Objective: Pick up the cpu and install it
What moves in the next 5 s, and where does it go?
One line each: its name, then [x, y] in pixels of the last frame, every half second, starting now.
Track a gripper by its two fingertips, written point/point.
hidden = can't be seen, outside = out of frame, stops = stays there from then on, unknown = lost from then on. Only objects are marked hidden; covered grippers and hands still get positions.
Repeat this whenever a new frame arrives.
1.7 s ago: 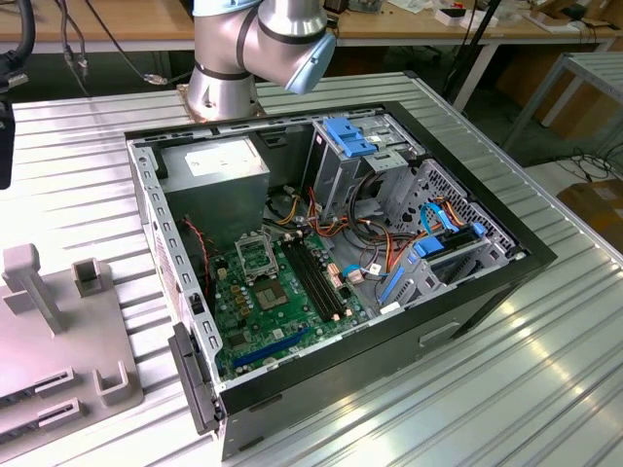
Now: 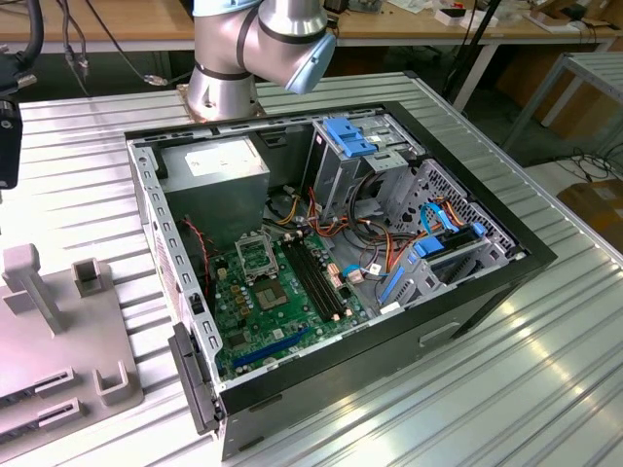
gripper: outside outside outside outside outside [0, 226]/outside [2, 226]/outside [4, 226]/outside [6, 226]/outside [8, 226]/outside [11, 225]/outside

